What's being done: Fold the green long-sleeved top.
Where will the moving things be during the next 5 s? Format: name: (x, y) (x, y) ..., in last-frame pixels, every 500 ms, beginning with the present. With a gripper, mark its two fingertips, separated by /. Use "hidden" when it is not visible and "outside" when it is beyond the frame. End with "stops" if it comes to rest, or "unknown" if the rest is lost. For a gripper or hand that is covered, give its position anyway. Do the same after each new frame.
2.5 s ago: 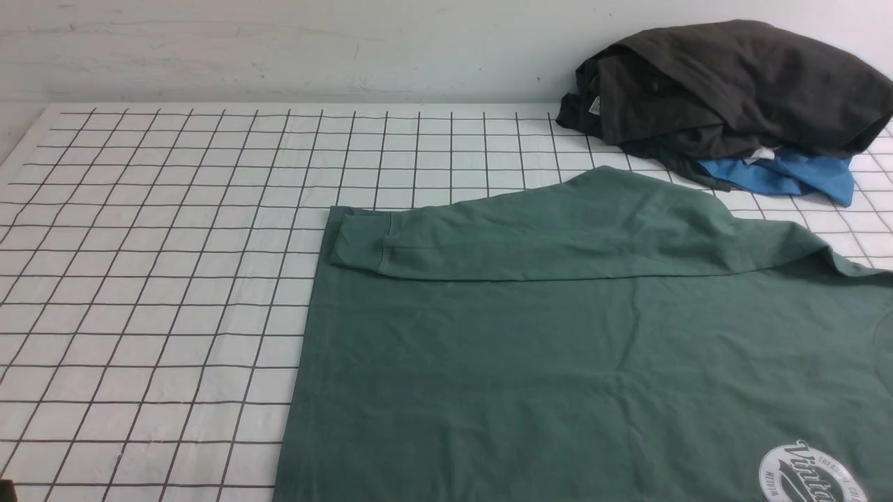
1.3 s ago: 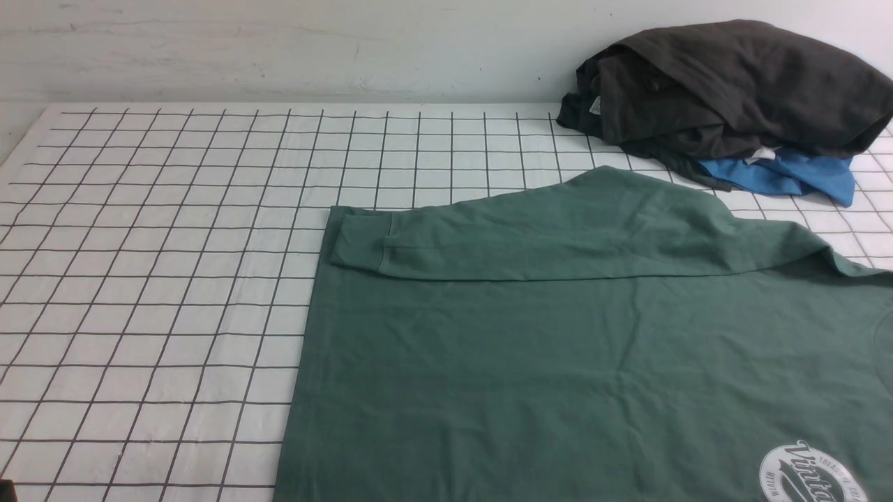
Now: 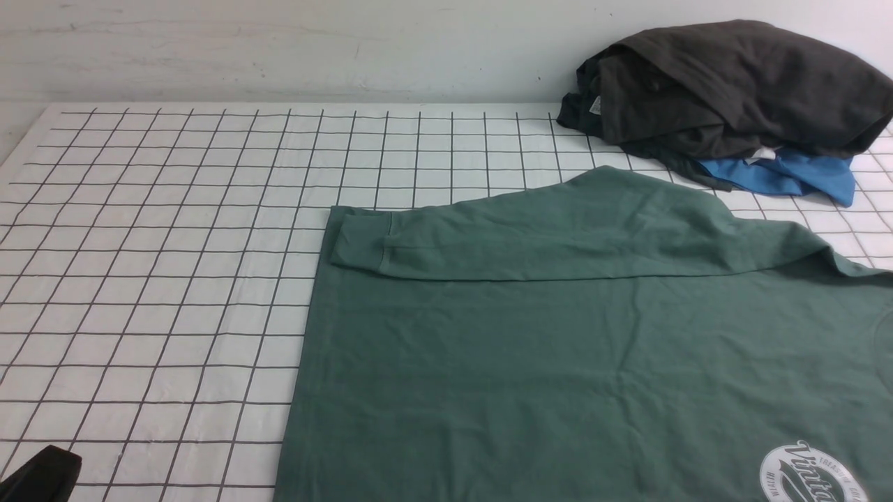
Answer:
robot's left gripper: (64, 460)/(64, 460) (33, 424)/(33, 424) (38, 409)/(38, 409) outside outside outside outside (335, 361)/(338, 364) (339, 326)/(347, 332) (316, 238)/(360, 259) (342, 221)/(384, 234)
robot's right gripper: outside outside outside outside outside outside outside outside (832, 471)/(832, 471) (833, 386)/(833, 386) (793, 371)/(793, 371)

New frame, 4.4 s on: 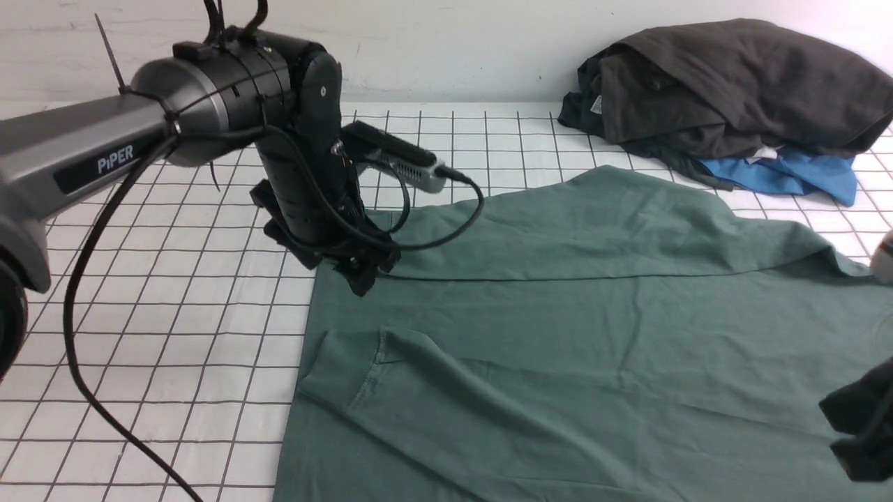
green long-sleeved top: (597, 358) (597, 358) (597, 358) (594, 355) (592, 358) (589, 364) stops
robot's left gripper: (319, 265)/(361, 288) (337, 216)/(381, 229) (352, 244)/(380, 252) (370, 240)/(373, 240) (343, 281)/(345, 281) (290, 432)/(299, 434) (273, 403)/(313, 428) outside outside outside outside
robot's right gripper: (836, 413)/(836, 413) (795, 369)/(795, 369) (793, 372)/(793, 372) (796, 377)/(796, 377) (831, 389)/(831, 389) (837, 396)/(837, 396) (791, 457)/(791, 457) (767, 495)/(767, 494) stops

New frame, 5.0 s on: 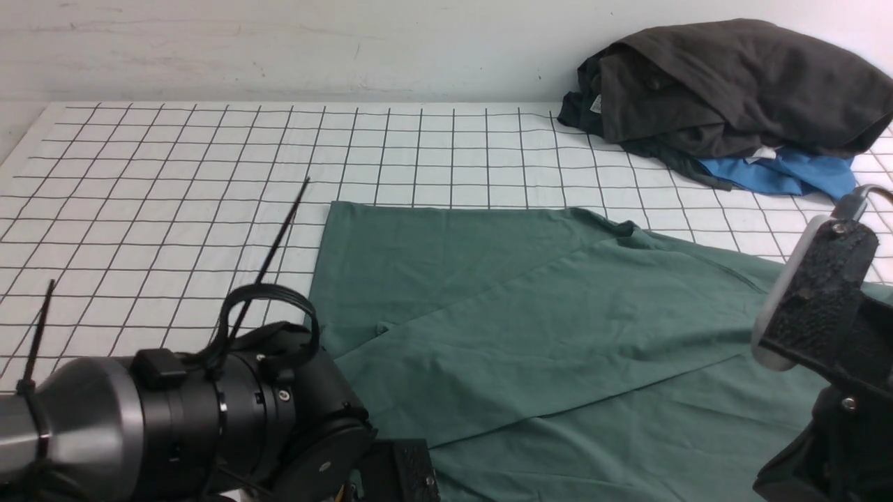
green long-sleeved top: (585, 368) (585, 368) (585, 368) (585, 368) (585, 368) (585, 368) (582, 368) (578, 371) (578, 371) (578, 371) (558, 337)
robot's left gripper: outside outside outside outside outside outside outside outside outside outside (231, 330)/(232, 332)
robot's right gripper: (772, 490)/(772, 490) (777, 484)/(777, 484) (777, 484)/(777, 483) (777, 484)/(777, 483) (777, 484)/(777, 483) (777, 484)/(777, 483) (788, 476)/(793, 455) outside outside outside (822, 367)/(823, 364)

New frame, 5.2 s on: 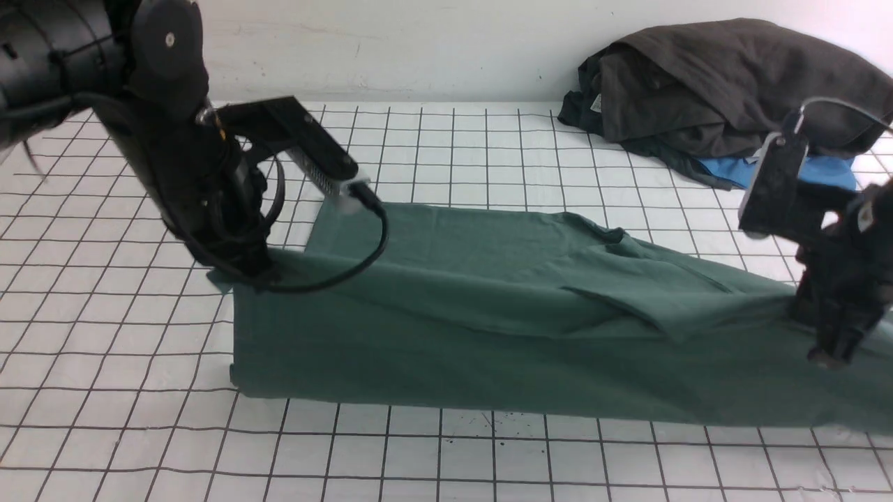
green long-sleeved top: (551, 326) (557, 302) (555, 295) stops
robot's left gripper: (242, 265)/(244, 267) (306, 196)/(308, 197) (304, 193)/(306, 195) (304, 205)/(306, 207) (275, 191)/(298, 208) (306, 201)/(325, 213) (339, 214)/(339, 214) (339, 216)/(339, 216) (347, 218)/(347, 218) (367, 223)/(367, 223) (372, 223)/(372, 223)
robot's right gripper: (803, 313)/(804, 311) (758, 253)/(759, 251) (746, 243)/(747, 242) (724, 254)/(726, 252) (714, 245)/(735, 228) (667, 248)/(682, 237) (589, 252)/(590, 252) (639, 220)/(639, 220) (845, 82)/(845, 82) outside outside

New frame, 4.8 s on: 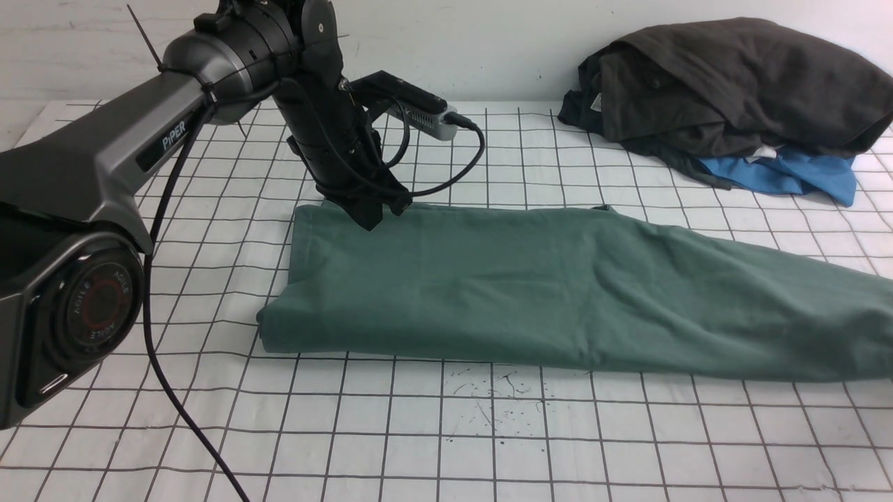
green long-sleeved top: (553, 293) (554, 293) (560, 293) (545, 293) (529, 293) (520, 293) stops
robot's left gripper: (372, 223)/(372, 223) (372, 223)/(372, 223) (366, 213)/(366, 213) (321, 103)/(321, 103) outside outside outside outside outside outside outside
robot's right gripper: outside (890, 334)/outside outside outside (478, 176)/(481, 174) (388, 238)/(409, 233) (429, 238)/(454, 222) (389, 342)/(389, 342) (485, 177)/(485, 177) (606, 49)/(606, 49) (875, 62)/(875, 62)

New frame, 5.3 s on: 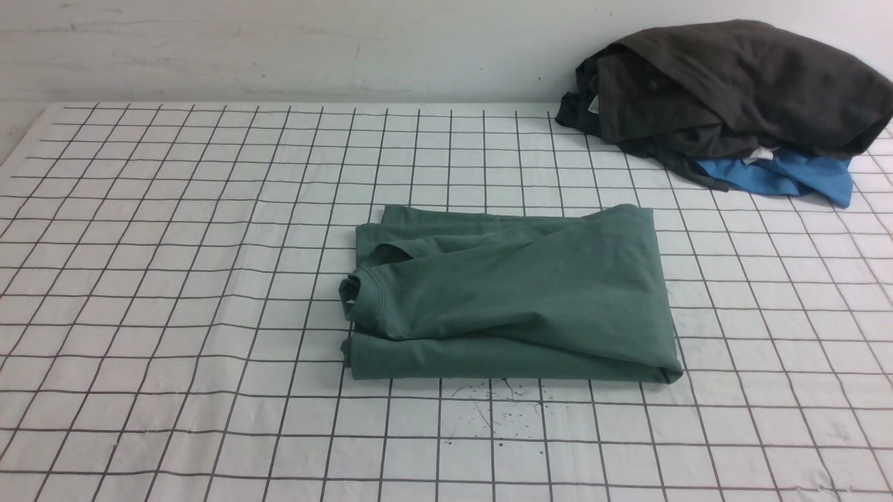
robot's left gripper: outside outside outside outside outside outside outside outside outside outside (10, 499)/(11, 499)

